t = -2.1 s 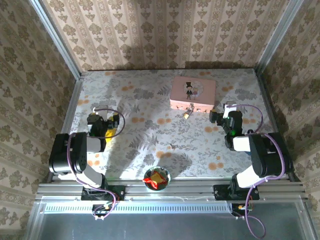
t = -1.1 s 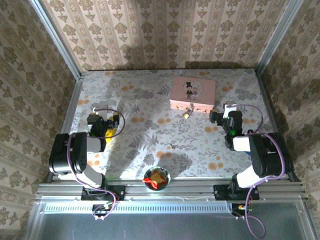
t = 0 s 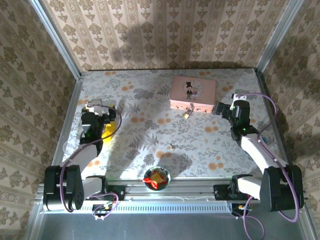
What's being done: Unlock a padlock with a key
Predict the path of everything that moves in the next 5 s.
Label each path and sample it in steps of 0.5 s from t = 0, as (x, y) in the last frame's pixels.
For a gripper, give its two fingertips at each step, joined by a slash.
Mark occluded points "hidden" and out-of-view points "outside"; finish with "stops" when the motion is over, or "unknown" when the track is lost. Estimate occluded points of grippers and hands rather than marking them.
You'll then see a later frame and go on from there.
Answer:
robot's left gripper: (91, 105)/(110, 104) (102, 108)/(119, 104) (103, 110)/(119, 105) (101, 113)/(116, 107) (99, 114)/(114, 107) stops
robot's right gripper: (221, 102)/(240, 105) (193, 124)/(207, 123) (175, 147)/(184, 144) (170, 149)/(177, 145) (169, 151)/(176, 146) (169, 151)/(175, 147) (169, 151)/(175, 147) (170, 151)/(176, 146) (170, 150)/(176, 146) (171, 149)/(175, 147) (173, 148)/(173, 148)

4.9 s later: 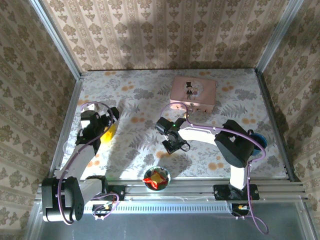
small silver key: hidden hidden hidden (174, 119) (175, 116) (174, 116) (174, 116) (167, 116) (162, 122) (158, 130) (158, 131)
robot's left gripper: (99, 115)/(114, 108) (100, 117)/(114, 109) (105, 110)/(118, 105) (136, 103)/(150, 112) (164, 113)/(172, 124) (173, 114)/(177, 120) (175, 114)/(176, 115) (170, 116)/(171, 116) (163, 122)/(163, 122) (157, 130)/(157, 131) (158, 133)/(158, 133)
robot's right gripper: (173, 148)/(173, 148) (173, 144)/(173, 144) (171, 134)/(171, 134) (175, 118)/(175, 118) (177, 112)/(177, 112) (176, 112)/(176, 112) (176, 113)/(176, 113) (177, 113)/(179, 115) (176, 118)/(181, 116) (171, 121)/(175, 117) (167, 126)/(171, 122)

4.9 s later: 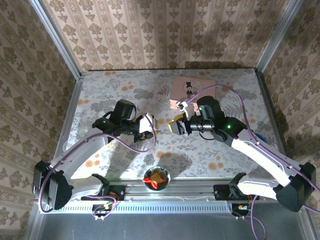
small silver key: (158, 131) (158, 133) (158, 133) (157, 133) (159, 131) (163, 126) (167, 120) (171, 115) (171, 113) stops
robot's left gripper: (157, 132)/(158, 133) (158, 133)/(158, 134) (158, 134)/(158, 134) (157, 134)/(157, 134) (157, 133)/(157, 134) (153, 121)/(155, 136) (144, 103)/(152, 115) (138, 98)/(150, 106) (141, 100)/(152, 103) (152, 100)/(159, 101) (162, 101)/(166, 101)
robot's right gripper: (169, 124)/(173, 120) (161, 132)/(164, 128) (157, 130)/(160, 126) (157, 132)/(160, 128) (158, 131)/(158, 131) (167, 123)/(167, 123) (170, 117)/(170, 117) (175, 113)/(175, 113) (176, 112)/(176, 112) stops

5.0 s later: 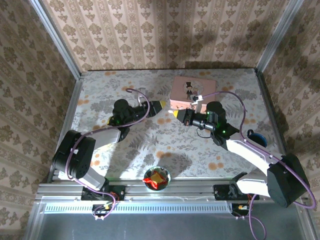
small silver key: (171, 112) (171, 111) (171, 110) (168, 110) (167, 110) (167, 110) (167, 108) (166, 108) (166, 108) (165, 110) (165, 117)
robot's left gripper: (162, 101)/(166, 101) (165, 99)/(168, 100) (169, 105)/(171, 106) (169, 104)/(170, 104) (168, 101)/(168, 101) (166, 100)/(167, 100) (164, 105)/(166, 105) (166, 105)/(167, 105) (167, 104)/(167, 104) (163, 104)/(163, 105) (164, 116)/(165, 116)
robot's right gripper: (175, 111)/(175, 111) (175, 110)/(175, 110) (174, 109)/(174, 109) (171, 110)/(171, 110) (170, 110)/(170, 110) (170, 110)/(170, 110) (170, 108)/(170, 108) (169, 106)/(169, 106) (169, 108)/(170, 108) (173, 114)/(177, 110) (164, 118)/(166, 113)

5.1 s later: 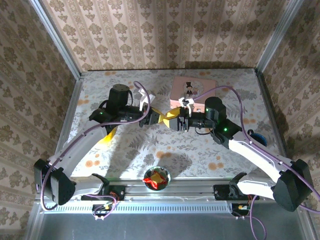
small silver key: (165, 118) (165, 118) (170, 117) (176, 115) (197, 118) hidden hidden hidden hidden hidden hidden
pink tin box: (193, 94) (193, 94) (193, 94) (193, 94) (193, 94) (194, 94) (194, 94) (194, 93) (192, 95) (187, 100) (181, 108)
robot's left gripper: (164, 116)/(164, 117) (165, 116)/(165, 116) (164, 114)/(164, 114) (154, 97)/(161, 103) (168, 101)/(182, 106) (180, 108)/(190, 114) (183, 110)/(191, 115) (185, 109)/(191, 112) (185, 110)/(188, 111) (176, 117)/(180, 118) (169, 128)/(173, 128)
robot's right gripper: (164, 118)/(166, 114) (164, 120)/(166, 116) (164, 119)/(164, 119) (171, 116)/(171, 116) (199, 121)/(199, 121) (208, 124)/(208, 124) (209, 124)/(209, 124) (209, 124)/(209, 124) (206, 123)/(206, 123) (201, 128)/(201, 128) (198, 129)/(198, 129)

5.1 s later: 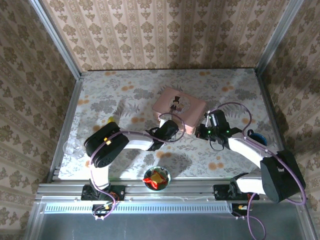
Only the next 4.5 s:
pink tin box: (179, 110) (183, 106) (184, 106) (185, 105) (185, 104) (185, 104) (185, 104) (185, 104) (187, 102) (189, 100)
robot's left gripper: (169, 128)/(173, 128) (176, 126)/(180, 126) (178, 125)/(182, 125) (182, 122)/(189, 122) (179, 119)/(188, 121) (177, 122)/(186, 124) (175, 123)/(183, 125) (178, 124)/(182, 125) (182, 122)/(186, 122) (188, 121)/(192, 121)
robot's right gripper: (196, 131)/(196, 131) (195, 136)/(195, 136) (193, 127)/(193, 127) (196, 125)/(196, 125) (198, 125)/(198, 125) (199, 124)/(199, 124) (200, 124)/(200, 124) (200, 128)/(200, 128) (198, 140)/(198, 140) (192, 135)/(192, 135)

